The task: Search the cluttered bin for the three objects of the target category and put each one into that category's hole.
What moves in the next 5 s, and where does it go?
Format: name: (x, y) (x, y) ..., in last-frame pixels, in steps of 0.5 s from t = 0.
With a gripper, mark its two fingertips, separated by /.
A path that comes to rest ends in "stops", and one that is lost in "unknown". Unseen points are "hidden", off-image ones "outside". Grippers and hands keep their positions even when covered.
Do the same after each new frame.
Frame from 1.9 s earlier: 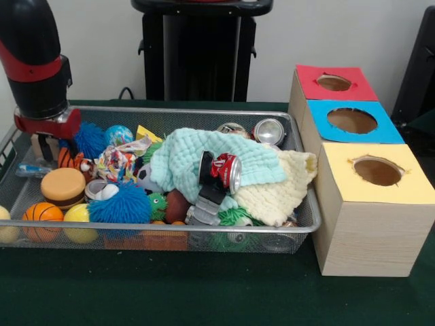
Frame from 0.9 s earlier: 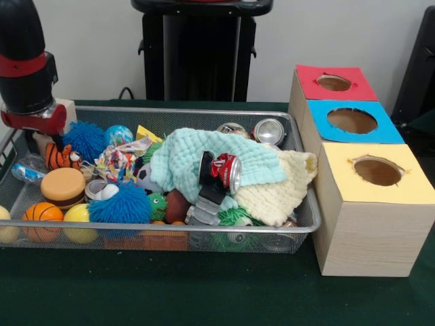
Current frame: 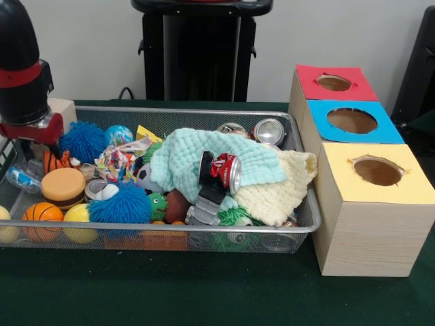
crushed clear plastic bottle: (26, 175) (20, 195) (18, 201) (18, 202) (15, 204) (10, 205) stops
plush tiger toy: (61, 162) (55, 177) (51, 183) (49, 185) (45, 188) (41, 192) (37, 198) stops
toy hamburger: (63, 188) (67, 195) (74, 196) (76, 196) (77, 196) (77, 196) (76, 196) (76, 196) (77, 196) (71, 196) (70, 196)
small orange basketball: (43, 222) (45, 221) (46, 221) (47, 221) (48, 221) (48, 217) (49, 216) stops
gripper: (52, 171)/(31, 168) (43, 188)/(22, 186) (39, 195)/(18, 192) (38, 197)/(17, 194) (35, 202)/(14, 198) (28, 215)/(7, 212) (26, 220)/(4, 217) (26, 220)/(5, 217) (27, 221)/(5, 218) (15, 220)/(12, 220) (12, 221)/(12, 221)

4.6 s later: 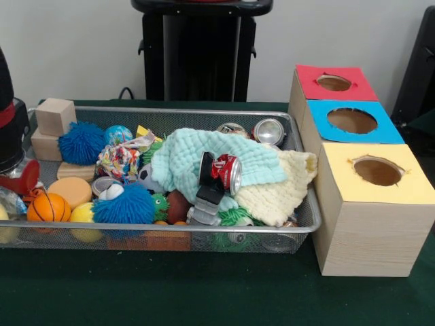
crushed clear plastic bottle: (7, 204) (7, 204) (8, 204) (9, 204) (10, 203) (13, 197) (13, 195) (11, 197) (9, 202) (22, 209) (27, 207)
plush tiger toy: (37, 199) (37, 199) (43, 199) (46, 199) (47, 198) (49, 193) (49, 185) (52, 179) (59, 176) (74, 175) (82, 168)
toy hamburger: (70, 196) (70, 196) (76, 195) (80, 195) (81, 194) (83, 193) (82, 193) (80, 193) stops
small orange basketball: (49, 213) (49, 213) (50, 215) (51, 216) (51, 216) (50, 215) (50, 214) (50, 214) (48, 216) (51, 220) (49, 223)
gripper: (14, 221)/(12, 220) (12, 221)/(12, 221) (23, 223)/(8, 220) (32, 225)/(9, 222) (32, 224)/(9, 221) (34, 218)/(10, 215) (31, 205)/(7, 202) (31, 197)/(7, 193) (39, 194)/(15, 191) (46, 194)/(22, 191) (70, 198)/(47, 196)

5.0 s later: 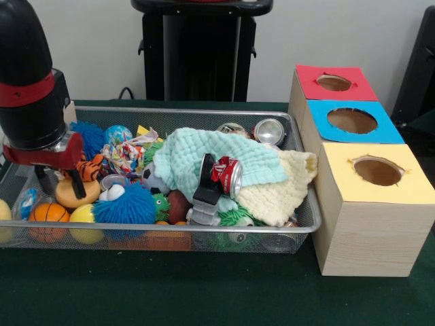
gripper: (71, 198)/(48, 196) (73, 199)/(50, 197) (72, 192)/(48, 190) (49, 190)/(25, 187) (24, 207)/(0, 203) (29, 224)/(5, 220) (36, 226)/(12, 222) (29, 224)/(16, 222) (20, 227)/(20, 227) (20, 227)/(20, 227) (19, 205)/(19, 205)

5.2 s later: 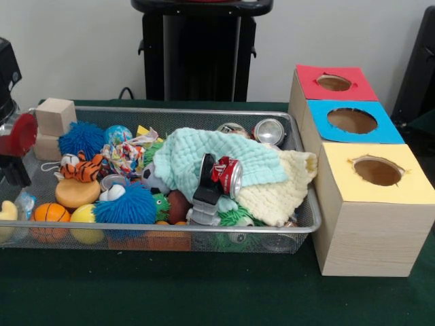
crushed clear plastic bottle: (25, 212) (25, 212) (25, 212) (25, 212) (25, 212) (25, 212) (26, 209) (26, 209) (20, 210) (12, 212) (8, 213)
small orange basketball: (50, 223) (50, 223) (50, 223) (50, 223) (50, 223) (50, 223) (48, 223) (48, 223) (45, 224) (39, 225) (37, 225)
gripper: (14, 187)/(14, 187) (19, 187)/(18, 187) (46, 197)/(21, 194) (48, 197)/(22, 194) (41, 196)/(16, 193) (37, 200)/(14, 196) (36, 206)/(13, 203) (35, 207)/(12, 204) (32, 207)/(9, 204) (12, 217)/outside (10, 218)/outside

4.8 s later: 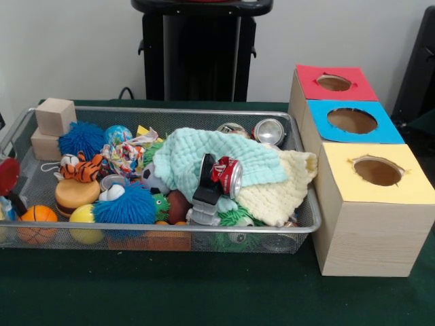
crushed clear plastic bottle: (9, 213) (7, 214) (7, 214) (11, 213) (21, 206) (30, 194) (31, 171) (35, 142) (69, 123) (119, 117) (184, 128)
small orange basketball: (37, 225) (36, 224) (37, 224) (41, 224) (49, 222) (54, 217) (44, 221) (34, 222) stops
gripper: (13, 218)/outside (4, 219)/outside (5, 219)/outside (9, 217)/outside (16, 213)/(5, 211) (26, 197)/(18, 195) (27, 176)/(18, 175) (32, 142)/(22, 141) (51, 121)/(41, 119) (113, 115)/(104, 114) (176, 128)/(167, 127)

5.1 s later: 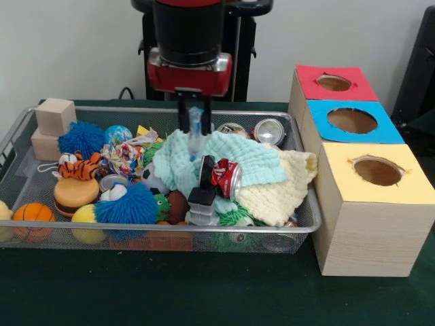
crushed clear plastic bottle: (197, 132) (245, 128) (276, 98) (283, 86) (304, 99) (320, 106) (332, 104) (336, 105) (350, 112) (350, 113) (341, 115)
crushed red and black soda can: (221, 177) (238, 185) stops
gripper: (194, 133)/(184, 132) (250, 133)/(241, 132) (275, 98)/(266, 97) (281, 85)/(272, 83) (303, 99)/(294, 98) (318, 106)/(309, 104) (332, 104)/(323, 103) (332, 103)/(323, 102) (350, 112)/(341, 110) (349, 115)/(340, 114) (338, 120)/(330, 118)

